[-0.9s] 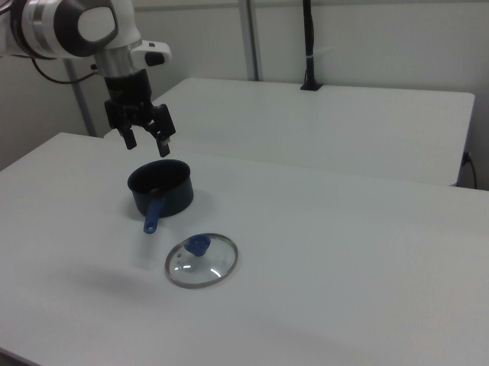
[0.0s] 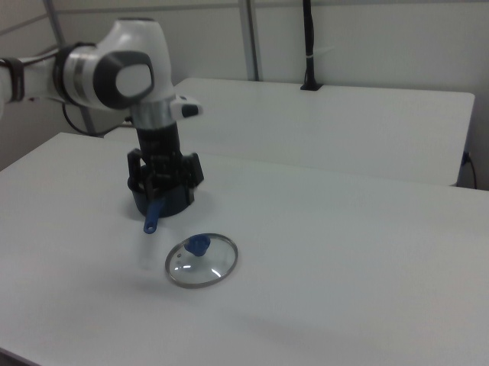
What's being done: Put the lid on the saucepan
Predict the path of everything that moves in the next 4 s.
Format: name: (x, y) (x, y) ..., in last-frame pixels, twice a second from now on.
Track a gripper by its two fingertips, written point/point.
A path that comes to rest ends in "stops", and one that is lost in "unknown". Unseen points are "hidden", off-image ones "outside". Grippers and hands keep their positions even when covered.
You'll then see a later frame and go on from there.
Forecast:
glass lid with blue knob: (202, 259) (205, 252) (208, 245) (209, 224) (193, 167) (160, 160) (158, 165) (159, 169) (160, 173)
gripper: (187, 201)/(151, 197) (207, 245)/(172, 241) (209, 254)/(185, 251) (219, 218)/(198, 216) (190, 160)/(171, 158) (161, 158)/(144, 156) (160, 162)/(143, 160) (162, 167)/(142, 165) (164, 161)/(138, 157)

